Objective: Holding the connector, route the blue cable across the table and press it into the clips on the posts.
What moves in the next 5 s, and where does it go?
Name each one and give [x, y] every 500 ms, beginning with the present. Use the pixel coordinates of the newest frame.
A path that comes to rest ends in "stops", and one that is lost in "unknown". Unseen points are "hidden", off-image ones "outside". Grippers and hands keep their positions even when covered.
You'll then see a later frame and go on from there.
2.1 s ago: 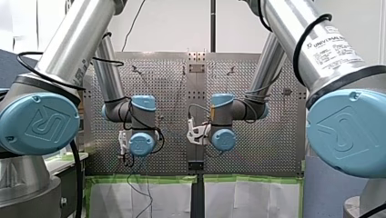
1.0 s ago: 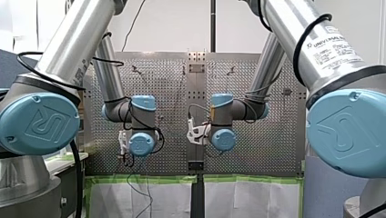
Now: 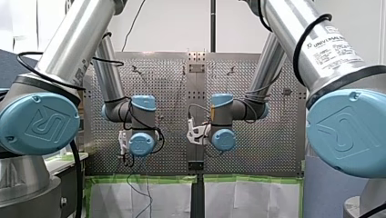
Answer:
robot's left gripper: [157, 132] [157, 132] [157, 132] [157, 132] [157, 132] [157, 132] [157, 132] [157, 133] [155, 135] [156, 131] [141, 119]
robot's right gripper: [206, 130] [206, 130] [206, 130] [206, 130] [206, 130] [206, 130] [203, 143] [203, 146] [203, 146] [202, 139] [194, 117]

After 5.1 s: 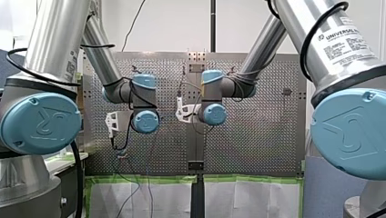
blue cable with connector: [150, 147] [150, 139] [149, 134] [147, 130] [146, 128] [145, 127] [145, 125] stops
robot's left gripper: [139, 115] [137, 99] [137, 87] [131, 84] [126, 78] [124, 74] [123, 69] [121, 69] [122, 69] [120, 70] [120, 76]
robot's right gripper: [193, 113] [186, 91] [180, 87] [174, 80] [169, 82] [168, 74] [167, 73] [167, 66] [167, 55] [166, 56] [166, 64]

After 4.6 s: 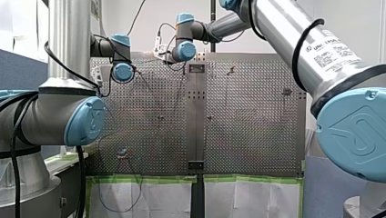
robot's left gripper: [119, 70] [120, 75] [120, 70] [119, 75] [116, 79] [111, 76] [113, 80] [117, 77] [122, 68] [132, 65] [138, 61]
robot's right gripper: [166, 59] [167, 65] [169, 66] [171, 66] stops

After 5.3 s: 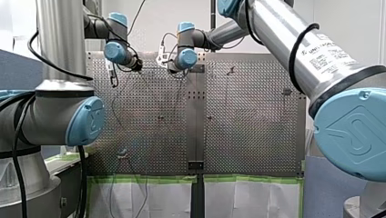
blue cable with connector: [144, 118] [145, 119] [145, 119] [145, 119] [145, 120] [145, 122] [145, 124] stops
robot's left gripper: [141, 64] [145, 63] [146, 69] [144, 69] [143, 72] [143, 76] [149, 97] [146, 116] [147, 114] [147, 118] [148, 118]
robot's right gripper: [170, 69] [170, 69] [170, 69] [170, 69] [170, 75] [172, 86] [173, 95] [175, 106] [176, 111] [177, 118] [179, 117]

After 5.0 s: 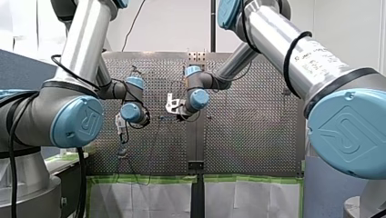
robot's left gripper: [148, 118] [149, 121] [148, 115] [146, 114] [146, 118] [147, 120] [154, 112] [165, 108] [174, 113] [176, 115] [176, 117]
robot's right gripper: [179, 117] [182, 118] [186, 117] [188, 115] [191, 116] [194, 116] [196, 116] stops

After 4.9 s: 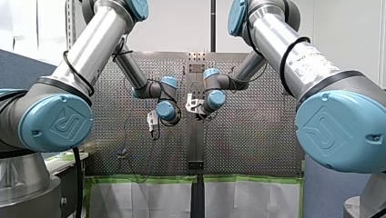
blue cable with connector: [150, 122] [150, 122] [150, 122] [150, 120] [151, 116] [151, 112] stops
robot's left gripper: [176, 118] [176, 118] [175, 118] [173, 115] [174, 101] [174, 85] [171, 62] [171, 62] [174, 69] stops
robot's right gripper: [198, 116] [198, 116] [198, 116] [199, 108] [202, 103] [202, 84] [203, 65] [206, 63] [205, 69] [209, 69] [212, 70]

